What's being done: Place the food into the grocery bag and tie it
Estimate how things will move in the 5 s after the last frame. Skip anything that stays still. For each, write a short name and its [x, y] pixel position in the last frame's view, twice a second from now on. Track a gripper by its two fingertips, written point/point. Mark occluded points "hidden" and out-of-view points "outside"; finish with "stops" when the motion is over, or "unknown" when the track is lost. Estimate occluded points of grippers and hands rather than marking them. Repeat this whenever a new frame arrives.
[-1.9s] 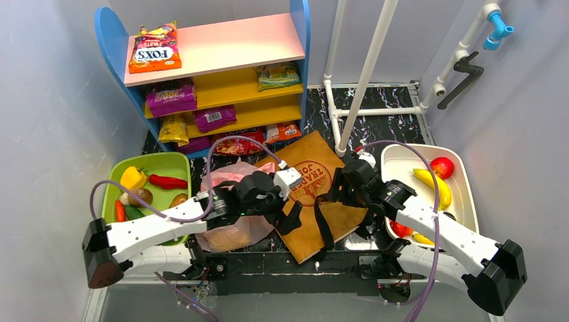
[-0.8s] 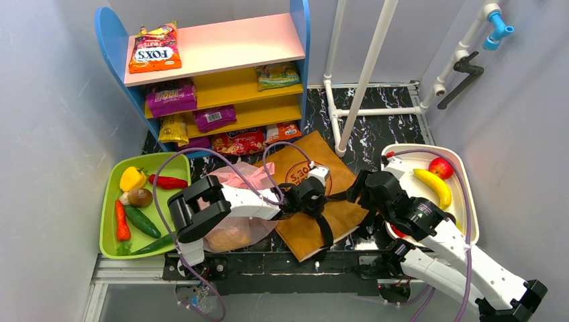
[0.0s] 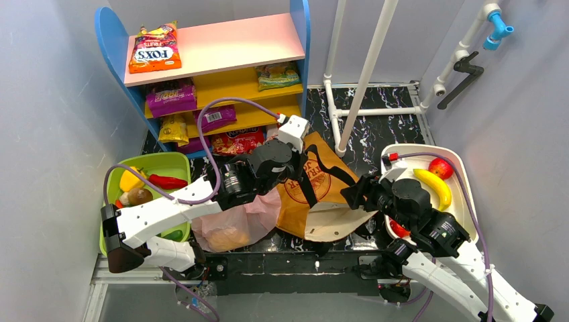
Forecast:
brown Trader Joe's tote bag: [318, 189] [312, 189] [307, 189] [307, 190] [304, 195] [315, 187] [319, 179] [328, 175] [327, 172] [313, 165] [274, 158]
robot's left gripper: [306, 156]/[307, 156] [277, 146]/[278, 147] [267, 145]/[268, 146] [267, 145]/[268, 146] [260, 147]/[261, 148] [241, 147]/[271, 162] [262, 157]/[289, 175] [283, 157]/[311, 177] [283, 158]/[285, 159] [272, 133]/[274, 134] [262, 107]/[263, 108]
robot's right gripper: [342, 190]/[358, 187] [326, 202]/[340, 188] [317, 204]/[331, 184] [311, 194]/[325, 174] [307, 181]/[307, 181] [315, 151]/[315, 151] [326, 115]/[326, 115] [341, 114]/[341, 114] [336, 131]/[336, 131] [328, 154]/[328, 154] [306, 146]/[306, 146]

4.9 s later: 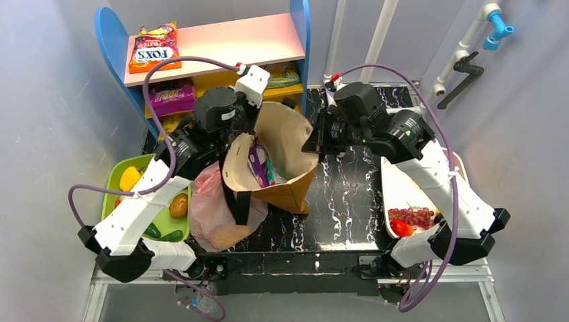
brown Trader Joe's tote bag: [273, 157] [282, 164] [292, 169] [293, 168] [294, 168] [300, 170] [304, 171] [304, 171] [304, 171] [304, 170] [303, 165]
knotted pink plastic bag of food: [228, 207] [228, 206] [228, 205] [227, 206] [224, 206] [226, 205] [228, 205] [228, 206] [227, 206] [221, 190] [208, 180]
robot's left gripper: [258, 105]/[260, 106] [265, 120]/[266, 121] [229, 121]/[256, 136] [218, 134]/[248, 143] [211, 151]/[241, 159] [197, 159]/[229, 166] [211, 163]/[240, 171] [210, 179]/[238, 183] [221, 186]/[222, 187] [201, 158]/[203, 159] [209, 146]/[210, 147]
robot's right gripper: [305, 148]/[305, 148] [313, 151]/[313, 151] [312, 139]/[312, 139] [306, 139]/[306, 139] [310, 138]/[310, 138] [317, 138]/[317, 138] [317, 138]/[317, 138] [316, 139]/[316, 139] [316, 139]/[316, 139] [313, 134]/[313, 134] [302, 126]/[302, 126]

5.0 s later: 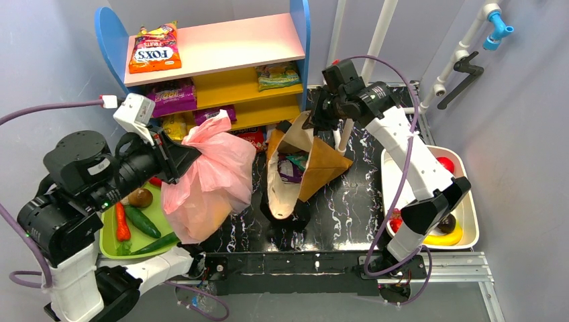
brown Trader Joe's tote bag: [303, 165] [304, 165] [304, 166] [304, 167] [304, 169] [304, 172] [304, 175] [305, 177] [308, 177] [314, 176] [300, 179]
knotted pink plastic bag of food: [208, 180] [242, 174] [258, 163] [259, 158] [255, 161] [268, 176] [280, 192] [285, 202] [288, 195] [283, 184] [260, 173]
robot's left gripper: [201, 148]/[203, 149] [231, 141]/[232, 142] [255, 124]/[256, 124] [249, 112]/[250, 112] [247, 121]/[249, 121] [292, 148]/[293, 149] [298, 162]/[299, 162] [305, 174]/[307, 174] [313, 160]/[314, 160] [300, 160]/[319, 160] [270, 164]/[298, 169]
robot's right gripper: [304, 127]/[304, 127] [301, 126]/[301, 126] [303, 129]/[303, 129] [306, 133]/[306, 133] [306, 137]/[306, 137] [300, 148]/[300, 148] [306, 148]/[306, 148] [310, 150]/[310, 150] [312, 155]/[312, 155] [315, 153]/[315, 153] [300, 157]/[300, 157]

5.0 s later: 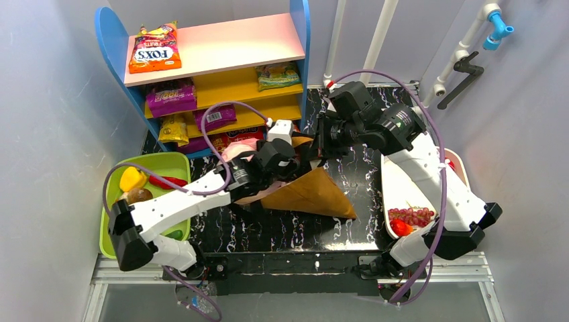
brown Trader Joe's tote bag: [300, 179] [304, 181] [308, 182] [311, 179] [312, 178] [313, 178] [310, 179] [303, 181] [305, 181] [305, 178] [302, 174]
knotted pink plastic bag of food: [260, 173] [260, 198] [272, 208] [287, 212] [291, 213] [296, 205] [300, 195] [293, 188] [296, 184] [298, 180] [299, 175]
robot's left gripper: [280, 163]/[309, 168] [236, 153]/[263, 157] [232, 186]/[253, 190] [256, 217]/[271, 221] [258, 233]/[278, 236] [286, 223]/[286, 223] [312, 191]/[313, 191] [307, 180]/[324, 182] [276, 174]/[303, 179] [249, 180]/[276, 194] [253, 186]/[278, 203]
robot's right gripper: [309, 156]/[309, 156] [302, 153]/[302, 153] [308, 156]/[308, 156] [308, 150]/[308, 150] [309, 151]/[309, 151] [308, 150]/[308, 150] [303, 154]/[303, 154] [304, 153]/[304, 153] [309, 149]/[309, 149] [307, 144]/[307, 144] [305, 141]/[305, 141]

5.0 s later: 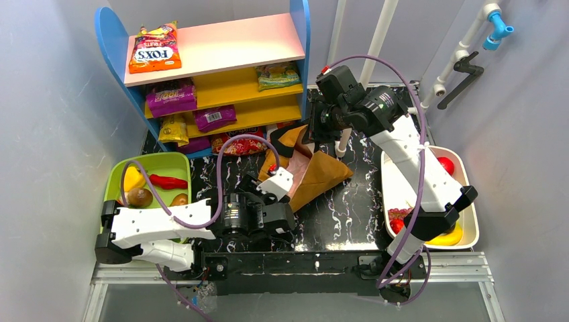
brown Trader Joe's tote bag: [302, 174] [304, 174] [300, 175] [294, 174] [285, 174] [292, 168] [298, 163] [304, 156] [306, 155] [289, 163] [264, 173]
knotted pink plastic bag of food: [299, 175] [300, 174] [296, 172] [291, 174] [283, 175] [292, 164] [298, 158] [303, 153] [304, 153] hidden hidden
robot's left gripper: [245, 189]/[266, 202] [250, 197]/[274, 214] [250, 202]/[264, 211] [249, 196]/[251, 197] [254, 148]/[256, 148] [291, 128]/[293, 128] [300, 119]/[301, 119] [303, 108]/[305, 108] [304, 103]/[312, 101] [296, 91]/[325, 91] [278, 92]/[309, 96]
robot's right gripper: [304, 140]/[304, 140] [305, 140]/[305, 140] [303, 141]/[303, 141] [304, 144]/[304, 144] [306, 150]/[306, 150] [316, 140]/[316, 140] [318, 135]/[334, 135] [348, 144]/[373, 143] [338, 167]/[359, 167] [333, 170]/[352, 168] [331, 167]/[349, 164]

